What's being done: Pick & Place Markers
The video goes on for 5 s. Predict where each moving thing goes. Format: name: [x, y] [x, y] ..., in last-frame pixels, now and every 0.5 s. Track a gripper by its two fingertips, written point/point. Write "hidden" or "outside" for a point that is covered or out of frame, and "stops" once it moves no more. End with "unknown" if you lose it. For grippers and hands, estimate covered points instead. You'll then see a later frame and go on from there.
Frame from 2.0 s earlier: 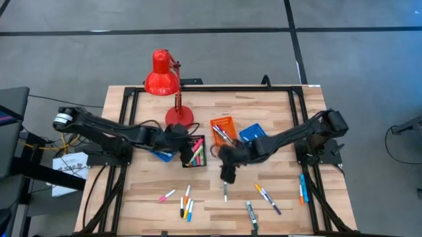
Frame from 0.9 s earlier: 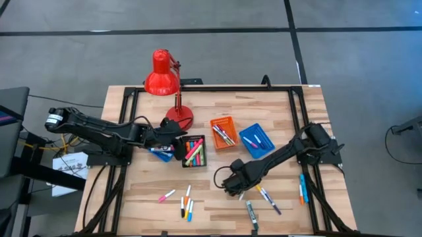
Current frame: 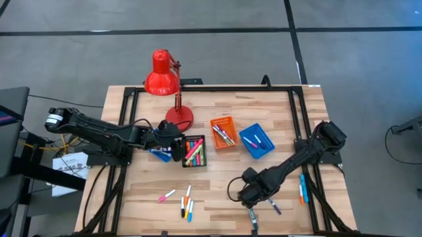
green-capped thin marker: hidden [251, 191] [248, 188] [245, 186] stops
purple-capped thin marker: [271, 201] [272, 201] [276, 200] [283, 197] [289, 193] [293, 190] [293, 190] [293, 190] [292, 191] hidden [226, 135]
robot's right gripper: [255, 193]/[259, 189] [257, 191]/[260, 188] [258, 186]/[259, 184] [246, 155]/[247, 154] [251, 137]/[252, 135] [253, 145]/[258, 140] [271, 174]/[277, 169] [286, 188]/[292, 184] [288, 188]/[293, 185] [259, 185]/[261, 184] [224, 130]/[225, 130]

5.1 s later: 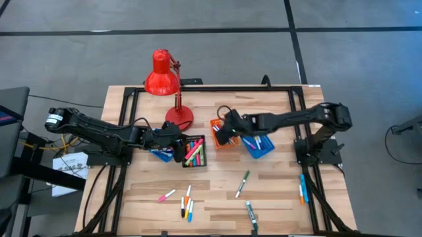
green-capped thin marker: [243, 184] [243, 184] [243, 184] [243, 184] [243, 184] [243, 184] hidden hidden [226, 136] stops
robot's left gripper: [189, 137]/[191, 141] [188, 138]/[190, 142] [188, 138]/[190, 142] [188, 137]/[190, 142] [189, 137]/[191, 142] [189, 137]/[191, 141] [189, 137]/[191, 141] [189, 137]/[191, 141] [189, 137]/[191, 141] [189, 137]/[191, 141] [187, 151]/[188, 155]
robot's right gripper: [222, 129]/[223, 128] [221, 130]/[224, 128] [224, 158]/[225, 154] [243, 184]/[242, 179] [245, 185]/[242, 180] [245, 183]/[243, 179] [227, 163]/[227, 161] [226, 135]/[227, 134] [225, 135]/[227, 133] [215, 136]/[217, 132] [228, 143]/[230, 138]

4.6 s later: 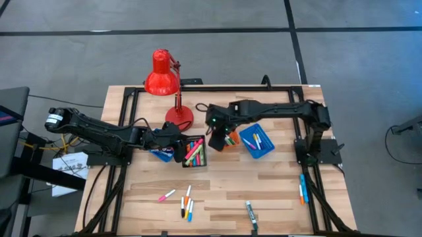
pink-capped white marker: [167, 196] [167, 196] [167, 196] [167, 196] [168, 196] [168, 196] hidden [183, 171] [188, 168] [191, 162] [192, 161]
robot's left gripper: [189, 137]/[191, 142] [186, 157]/[186, 161] [171, 183]/[171, 187] [164, 193]/[164, 196] [164, 194]/[165, 198] [167, 192]/[167, 195] [176, 178]/[176, 180] [185, 172]/[185, 174] [186, 168]/[186, 169] [189, 162]/[190, 163] [190, 161]/[190, 163]
robot's right gripper: [213, 138]/[215, 134] [231, 146]/[233, 141] [231, 147]/[231, 142] [230, 148]/[231, 143] [230, 148]/[230, 143] [230, 148]/[230, 143] [220, 149]/[220, 143] [196, 168]/[195, 162] [192, 173]/[190, 167] [190, 166]/[189, 162] [189, 164]/[189, 163]

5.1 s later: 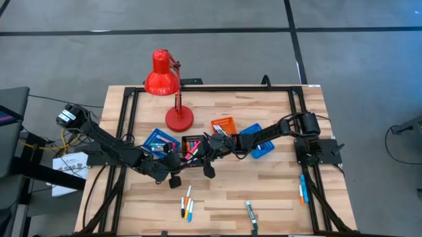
pink-capped white marker: [192, 161] [202, 160] [214, 158] [234, 151] [255, 144] stops
robot's right gripper: [189, 164]/[189, 162] [192, 162]/[192, 161] [216, 156]/[216, 154] [256, 136]/[257, 135] [258, 139]/[261, 136] [260, 162]/[264, 158] [288, 180]/[293, 178] [297, 196]/[302, 194] [300, 199]/[305, 197] [296, 198]/[300, 196] [284, 190]/[286, 189]

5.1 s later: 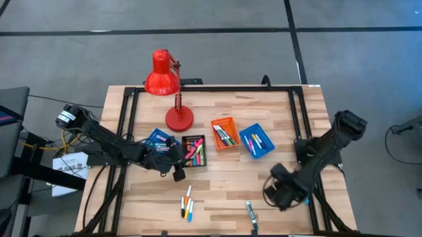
orange-capped white marker: hidden [269, 180] hidden hidden hidden hidden hidden hidden hidden [258, 145] [258, 145]
robot's left gripper: [192, 153]/[193, 158] [192, 152]/[194, 157] [192, 157]/[193, 163] [192, 157]/[193, 163] [192, 157]/[193, 163] [192, 157]/[193, 163] [192, 157]/[193, 163] [192, 157]/[193, 163] [192, 157]/[193, 163] [188, 158]/[189, 163] [192, 162]/[192, 167]
robot's right gripper: [279, 184]/[281, 183] [267, 169]/[269, 168] [268, 180]/[272, 177] [266, 181]/[270, 179] [264, 183]/[267, 181] [264, 184]/[267, 182] [253, 163]/[254, 163] [253, 143]/[255, 142] [258, 155]/[263, 152] [283, 178]/[288, 175] [297, 183]/[302, 182]

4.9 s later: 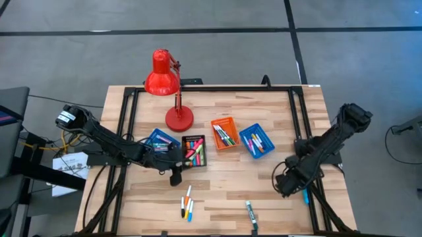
blue highlighter: [305, 190] [305, 190] [304, 193] [280, 180] [250, 164] [216, 153] [199, 149] [194, 148] stops
robot's left gripper: [191, 161]/[192, 167] [192, 162]/[193, 167] [192, 162]/[193, 167] [192, 162]/[193, 167] [193, 162]/[193, 167] [196, 155]/[197, 161] [197, 154]/[198, 160] [197, 156]/[198, 162] [196, 164]/[196, 169] [182, 200]/[179, 206] [184, 204]/[181, 208]
robot's right gripper: [297, 182]/[302, 180] [302, 185]/[307, 184] [299, 187]/[304, 186] [284, 186]/[286, 185] [243, 159]/[245, 158] [203, 152]/[204, 149] [198, 146]/[198, 143] [191, 152]/[192, 150] [195, 155]/[196, 148] [212, 161]/[212, 155] [213, 166]/[213, 160]

